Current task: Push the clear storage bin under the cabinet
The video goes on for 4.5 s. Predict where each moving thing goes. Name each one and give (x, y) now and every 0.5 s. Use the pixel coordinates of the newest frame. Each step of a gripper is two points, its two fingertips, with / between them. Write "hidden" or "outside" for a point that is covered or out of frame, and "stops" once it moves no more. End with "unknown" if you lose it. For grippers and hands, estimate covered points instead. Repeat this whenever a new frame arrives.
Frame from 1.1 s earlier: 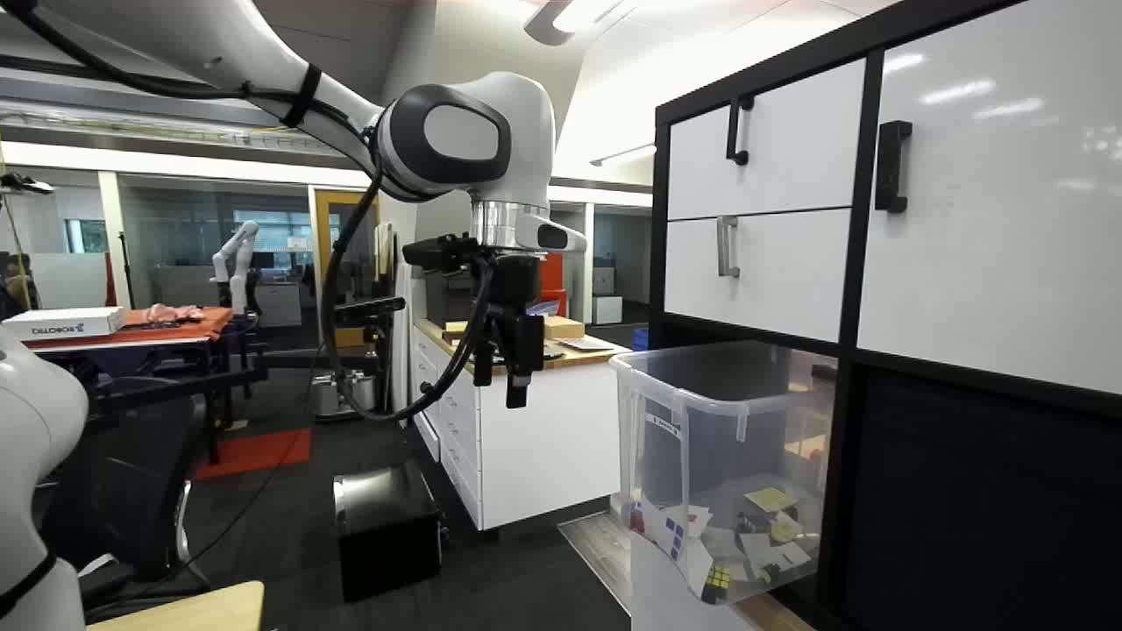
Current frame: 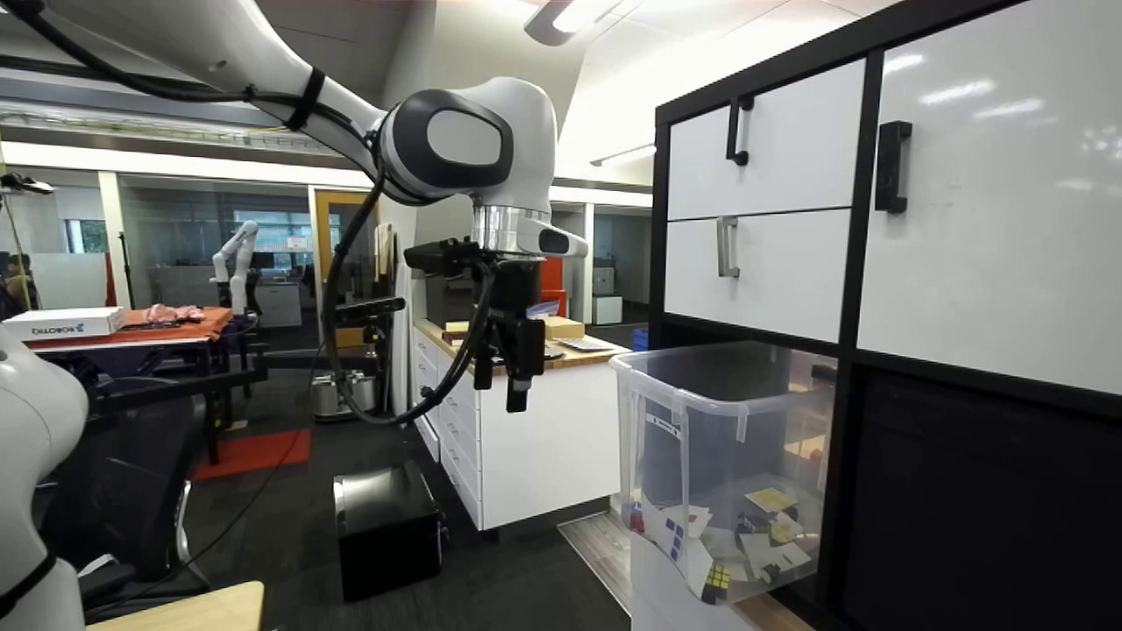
clear plastic storage bin: (729, 464) (729, 464) (729, 464) (729, 464) (729, 464) (729, 464) (733, 464) (747, 460) (767, 456) (775, 454)
gripper: (517, 410)/(486, 390) (551, 433)/(517, 411) (609, 442)/(572, 420) (643, 449)/(606, 425) (653, 458)/(618, 432) (652, 455)/(630, 438) (655, 441)/(650, 437) (677, 436)/(674, 435) (706, 433)/(702, 431) (716, 431)/(708, 428)

